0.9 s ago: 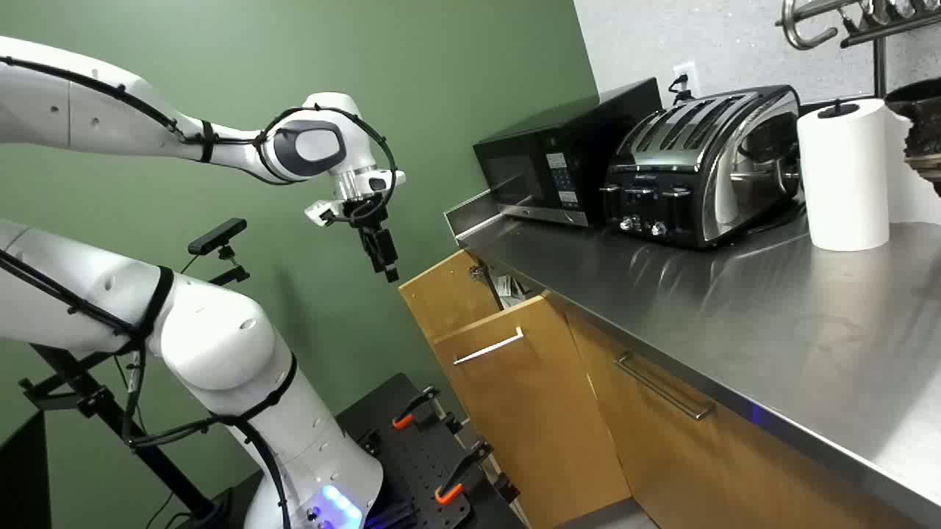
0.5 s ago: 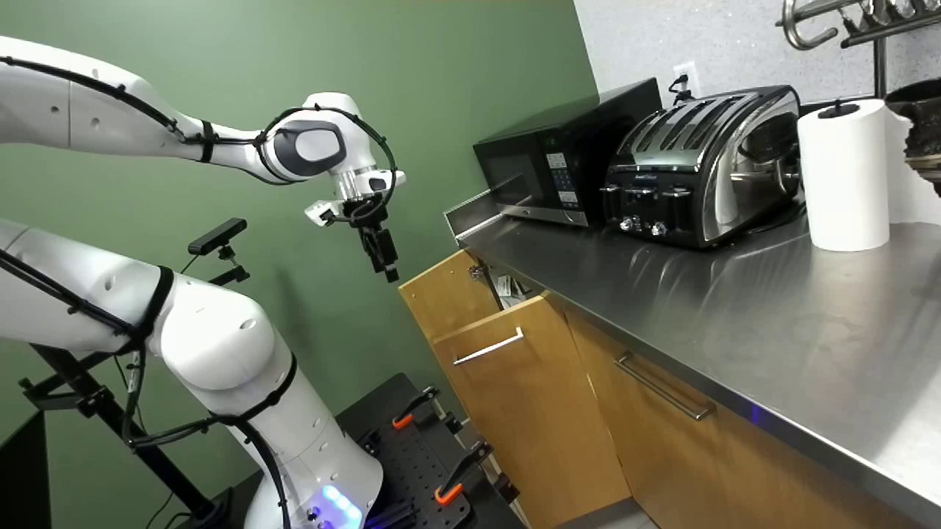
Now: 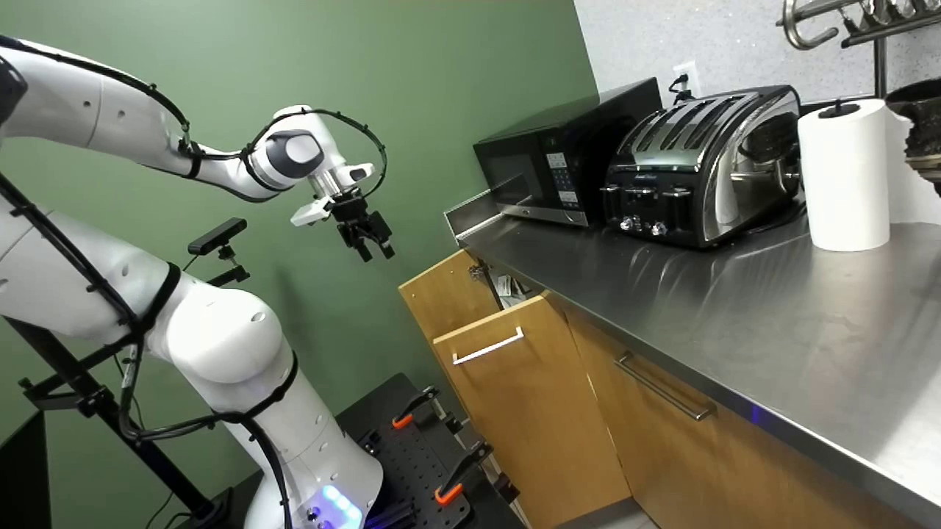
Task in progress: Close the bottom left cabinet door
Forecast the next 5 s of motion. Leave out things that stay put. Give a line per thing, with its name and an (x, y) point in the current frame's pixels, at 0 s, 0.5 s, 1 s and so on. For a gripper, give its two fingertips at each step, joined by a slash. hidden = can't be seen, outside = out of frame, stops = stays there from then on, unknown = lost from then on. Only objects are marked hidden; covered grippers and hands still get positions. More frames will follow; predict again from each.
gripper: (392, 256)/(371, 259) (396, 243)/(373, 252) (407, 236)/(380, 249) (425, 241)/(397, 254) (424, 243)/(397, 256) (423, 245)/(398, 257) (429, 254)/(406, 266) (429, 254)/(406, 265) (427, 256)/(404, 269) (415, 265)/(397, 278) (413, 266)/(407, 271)

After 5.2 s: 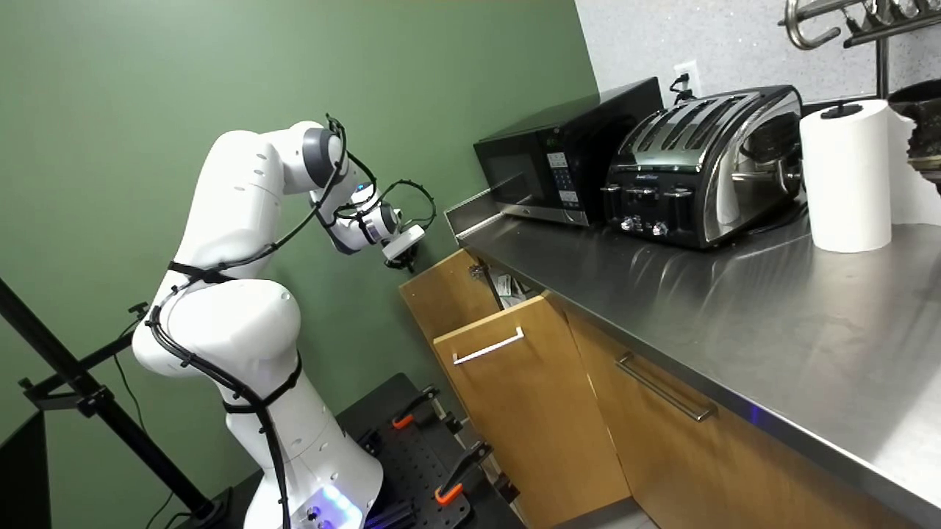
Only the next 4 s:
wooden cabinet door: (468, 339) (468, 339) (468, 339) (468, 339) (468, 340) (475, 342) (492, 339) (506, 335) (518, 336)
gripper: (413, 269)/(411, 271) (415, 273)/(414, 273) (410, 272)/(410, 272) (408, 275)/(407, 275) (414, 285)/(413, 285) (428, 284)/(428, 284) (454, 277)/(454, 278) (478, 275)/(478, 275) (481, 266)/(481, 266)

